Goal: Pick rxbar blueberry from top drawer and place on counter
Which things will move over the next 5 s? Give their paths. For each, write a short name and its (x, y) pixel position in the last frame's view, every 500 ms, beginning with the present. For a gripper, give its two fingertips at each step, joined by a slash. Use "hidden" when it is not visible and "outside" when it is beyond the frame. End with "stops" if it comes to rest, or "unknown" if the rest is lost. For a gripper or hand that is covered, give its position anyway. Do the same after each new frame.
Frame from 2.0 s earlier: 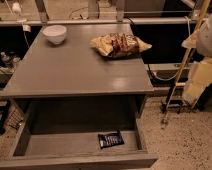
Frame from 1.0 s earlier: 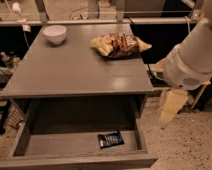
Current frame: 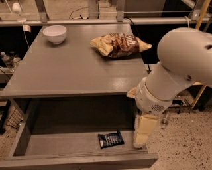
robot gripper with yellow fingers: (127, 95)/(138, 146) (119, 104)/(129, 150) (113, 110)/(122, 152) (112, 110)/(118, 151) (111, 108)/(115, 148) (111, 108)/(114, 147) (111, 111)/(113, 149) (107, 114)/(110, 151) (107, 116)/(109, 152) (105, 118)/(107, 152) (103, 122)/(105, 150)

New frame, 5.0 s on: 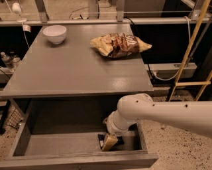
dark blue rxbar snack bar: (111, 140) (112, 138) (113, 135) (115, 126) (119, 119) (120, 116) (122, 113) (122, 103) (121, 90) (121, 80) (122, 78)
robot gripper with yellow fingers: (103, 122)/(105, 150) (103, 124)/(105, 146) (102, 127)/(105, 141) (103, 119)/(107, 135) (106, 112)/(110, 128) (106, 109)/(111, 126) (107, 107)/(113, 125) (107, 98)/(112, 115) (107, 86)/(114, 101) (108, 77)/(115, 91) (108, 75)/(115, 88)

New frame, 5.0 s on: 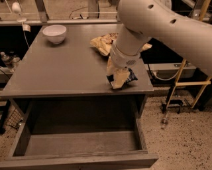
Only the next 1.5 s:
dark blue rxbar snack bar: (122, 78) (119, 77) (117, 79) (116, 81)
robot gripper with yellow fingers: (108, 75)/(115, 88) (107, 72)/(113, 85) (104, 65)/(118, 91) (102, 58)/(123, 97)

